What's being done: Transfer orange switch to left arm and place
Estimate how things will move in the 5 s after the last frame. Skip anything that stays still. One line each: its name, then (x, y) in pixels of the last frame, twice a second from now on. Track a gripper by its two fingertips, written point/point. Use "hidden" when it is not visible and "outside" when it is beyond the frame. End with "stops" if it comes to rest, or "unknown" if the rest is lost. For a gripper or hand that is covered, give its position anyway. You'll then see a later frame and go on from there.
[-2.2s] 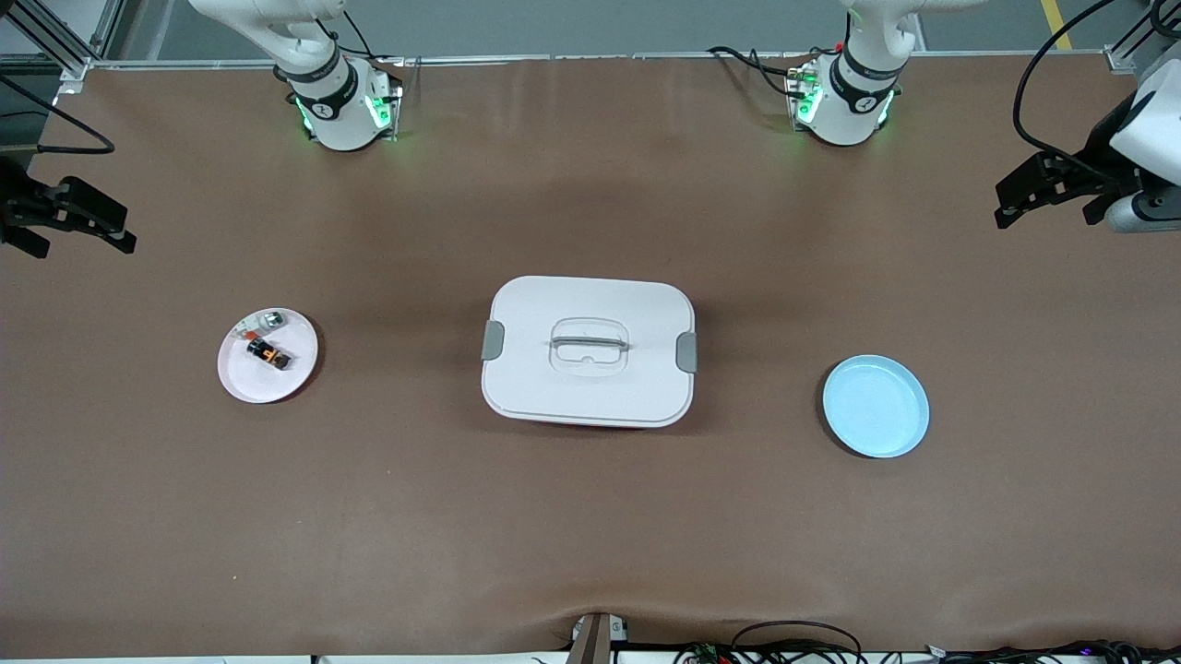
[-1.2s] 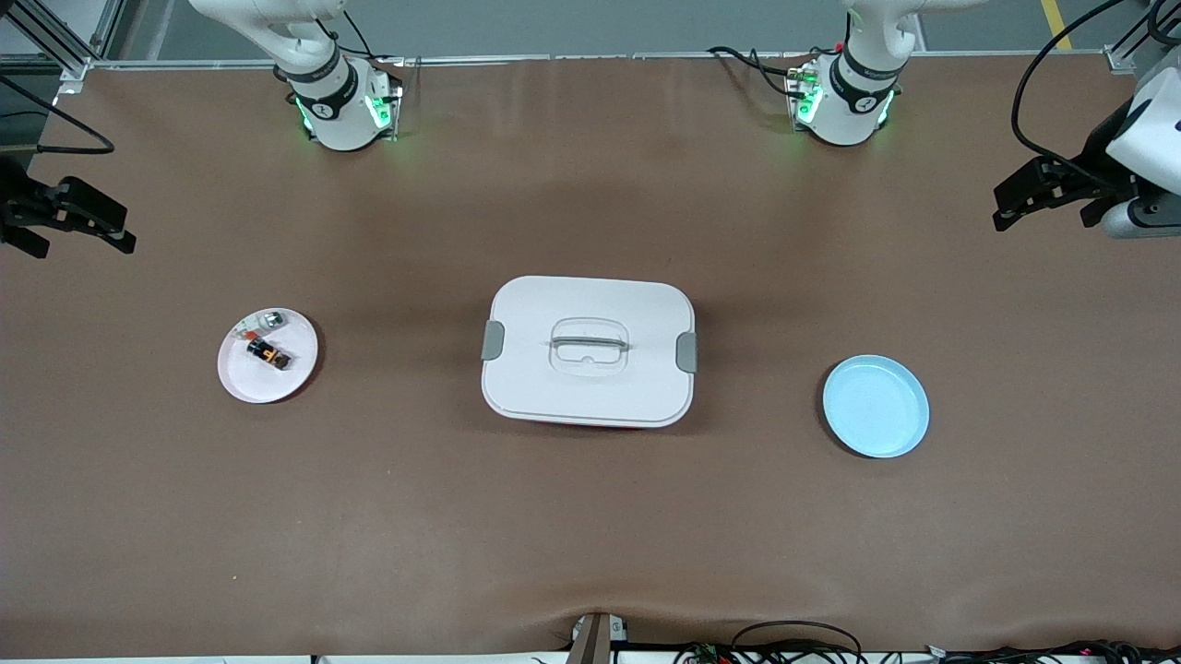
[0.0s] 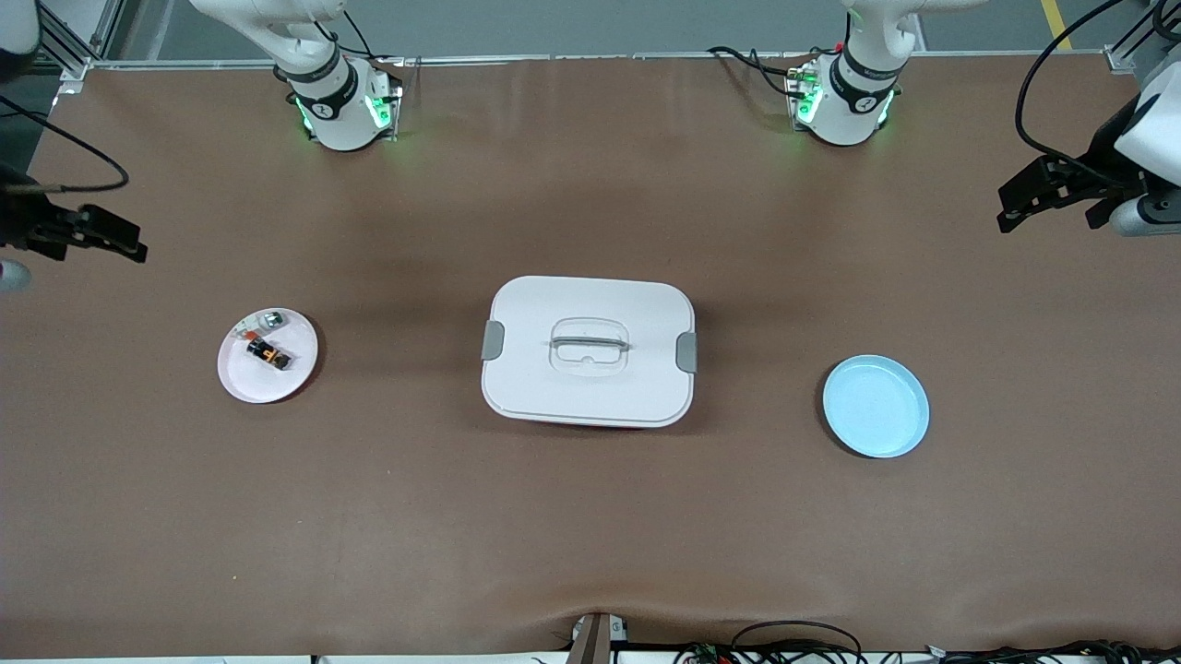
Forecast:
robot's right gripper: (68, 253)/(142, 255) (138, 287)/(199, 300) (203, 304)/(251, 324) (226, 319)/(273, 337) (224, 331)/(271, 348) (233, 342)/(278, 358) (238, 341)/(282, 357) (244, 346)/(287, 362) stops

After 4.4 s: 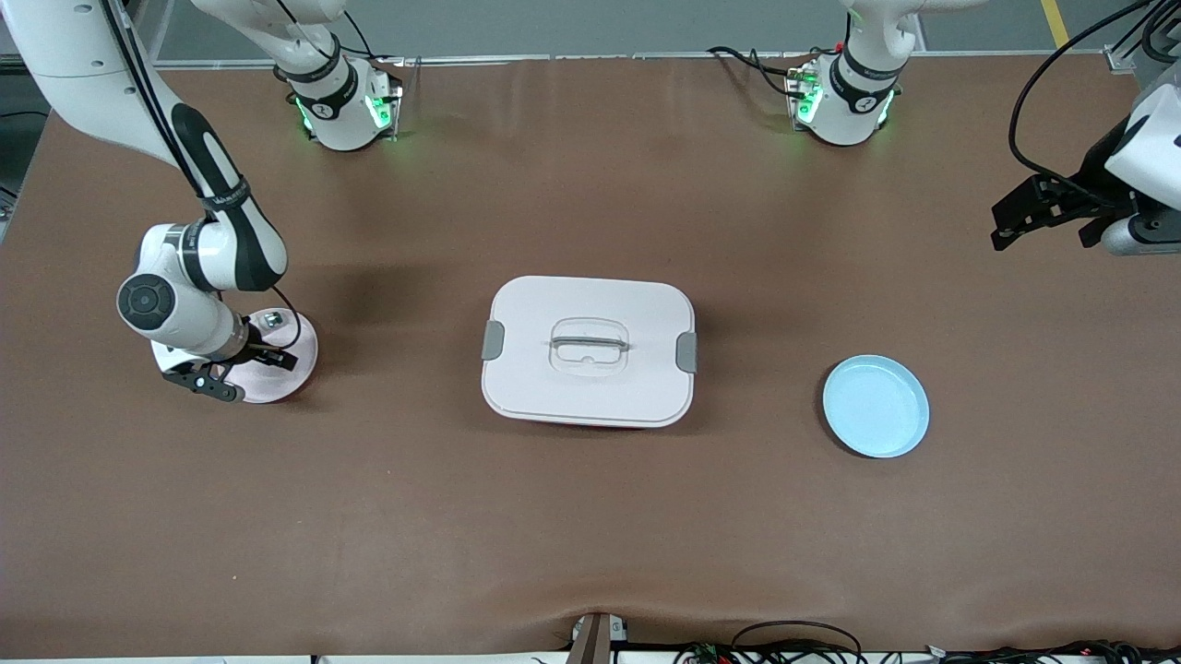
black and orange switch: (269, 354) (262, 348) (256, 343) (249, 334) (253, 288) (290, 253) (383, 224) (489, 200) (583, 196) (633, 203) (663, 211)
robot's left gripper: (998, 244)/(1079, 241) (996, 243)/(1076, 241) (995, 243)/(1076, 241) (994, 244)/(1075, 241) (969, 244)/(1047, 239) (888, 258)/(956, 254) (802, 258)/(862, 254) (746, 249)/(799, 245) (721, 225)/(770, 223) (720, 168)/(767, 173) (702, 166)/(742, 174)
robot's right gripper: (251, 352)/(285, 364) (249, 352)/(283, 363) (240, 350)/(276, 359) (212, 325)/(253, 335) (208, 274)/(255, 284) (250, 244)/(294, 256) (352, 201)/(392, 223) (474, 179)/(509, 209) (570, 172)/(596, 209) (623, 188)/(641, 229) (655, 189)/(671, 233)

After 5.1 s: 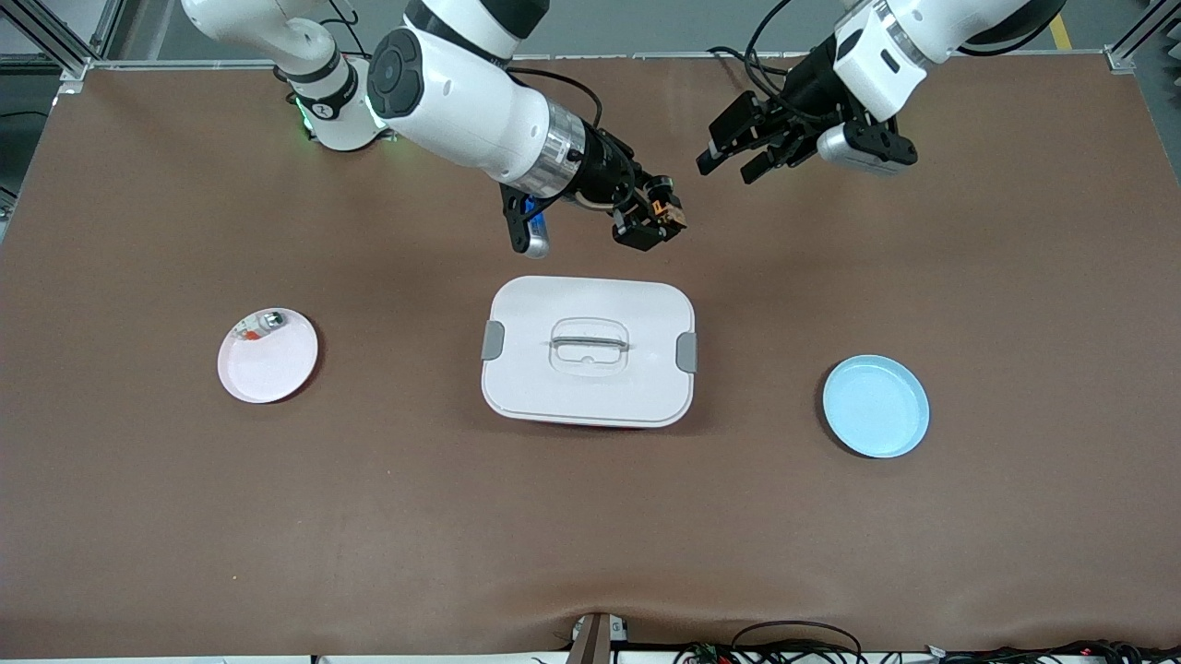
black and orange switch: (666, 212) (666, 212) (666, 212) (668, 214) (670, 216) (677, 225) (685, 235) (724, 259) (788, 297) (841, 334) (879, 367)
robot's left gripper: (701, 167)/(742, 176) (696, 187)/(732, 198) (675, 206)/(711, 218) (658, 208)/(694, 219) (647, 206)/(679, 215) (650, 208)/(672, 216) (664, 217)/(686, 227) (700, 244)/(723, 253) (775, 285)/(800, 296) (839, 317)/(860, 335) (883, 354)/(895, 377)
robot's right gripper: (655, 189)/(671, 233) (656, 189)/(671, 233) (656, 189)/(672, 233) (658, 189)/(673, 233) (658, 189)/(673, 233) (659, 190)/(674, 233) (658, 187)/(676, 241) (650, 191)/(669, 249) (593, 202)/(619, 258) (484, 195)/(528, 239) (369, 222)/(427, 237)

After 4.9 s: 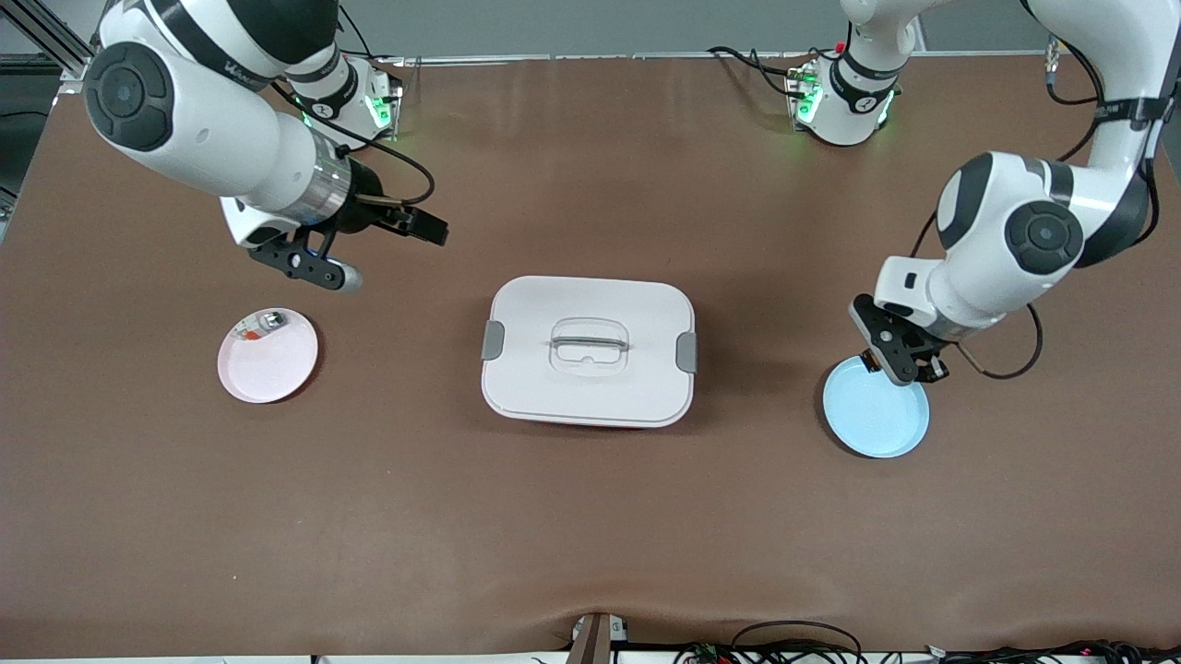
black and orange switch: (875, 361) (898, 390) (888, 398) stops
robot's left gripper: (876, 346)/(890, 368) (903, 379)/(909, 402) (892, 394)/(893, 415) (890, 397)/(891, 417) (883, 397)/(884, 417) (885, 389)/(886, 424) (901, 386)/(912, 434) (934, 378)/(969, 431) (987, 362)/(1050, 402) (1008, 314)/(1084, 326) (1029, 268)/(1110, 271)
robot's right gripper: (384, 218)/(441, 236) (277, 264)/(339, 266) (199, 289)/(262, 287) (175, 277)/(239, 278) (160, 244)/(226, 245) (138, 250)/(206, 252) (119, 271)/(190, 273) (112, 271)/(183, 274) (114, 271)/(185, 274) (100, 250)/(171, 255) (78, 249)/(153, 248)

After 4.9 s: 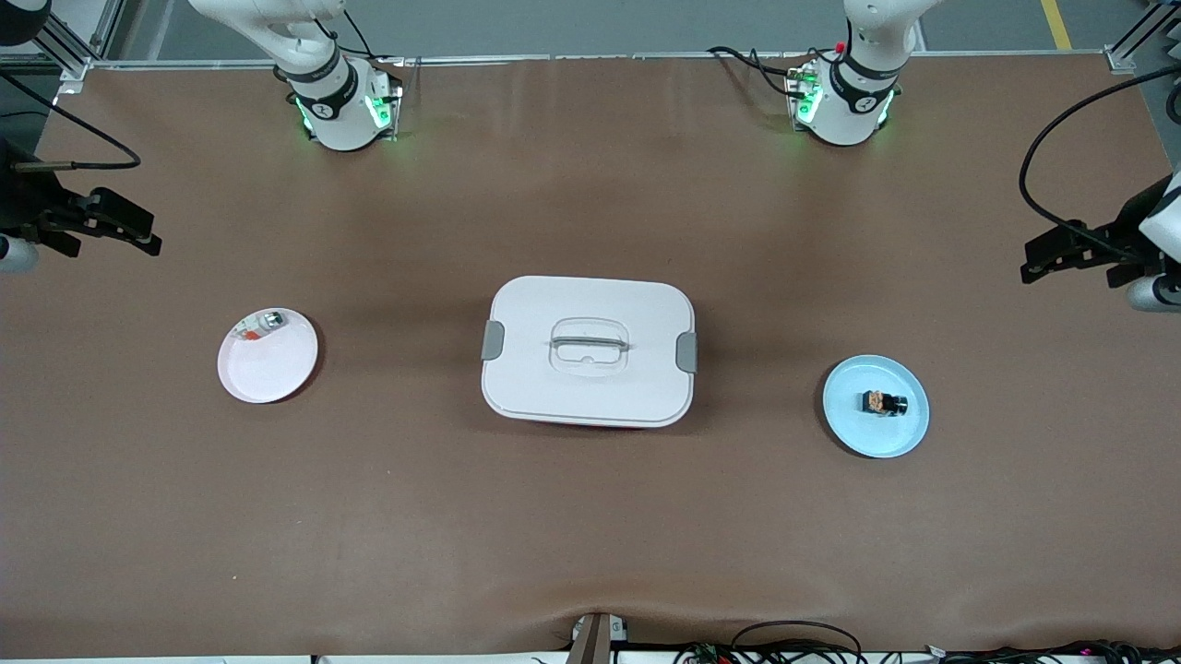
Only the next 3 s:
robot's left gripper: (1026, 277)/(1105, 280) (1037, 251)/(1122, 252) (1039, 239)/(1122, 240) (1026, 233)/(1108, 235) (1002, 227)/(1084, 231) (988, 220)/(1068, 223) (986, 212)/(1067, 215)

